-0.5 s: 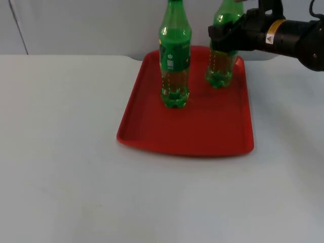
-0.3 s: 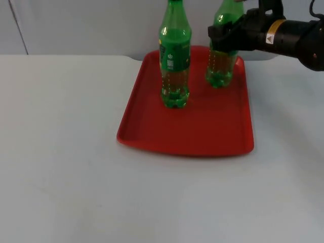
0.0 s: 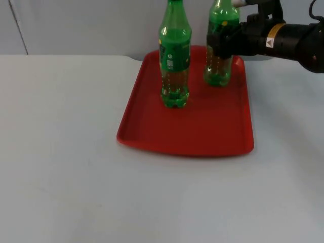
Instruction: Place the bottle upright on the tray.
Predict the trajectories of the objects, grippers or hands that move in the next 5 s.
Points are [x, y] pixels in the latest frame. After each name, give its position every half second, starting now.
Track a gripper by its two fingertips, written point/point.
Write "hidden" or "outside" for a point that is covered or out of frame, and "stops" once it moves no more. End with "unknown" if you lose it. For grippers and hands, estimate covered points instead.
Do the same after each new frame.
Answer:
black robot gripper: [217, 53]/[208, 39] [217, 55]/[206, 41] [218, 57]/[204, 42] [222, 60]/[209, 48] [224, 70]/[214, 60] [232, 80]/[224, 74] [248, 76]/[242, 70] [280, 64]/[274, 56] outside outside outside

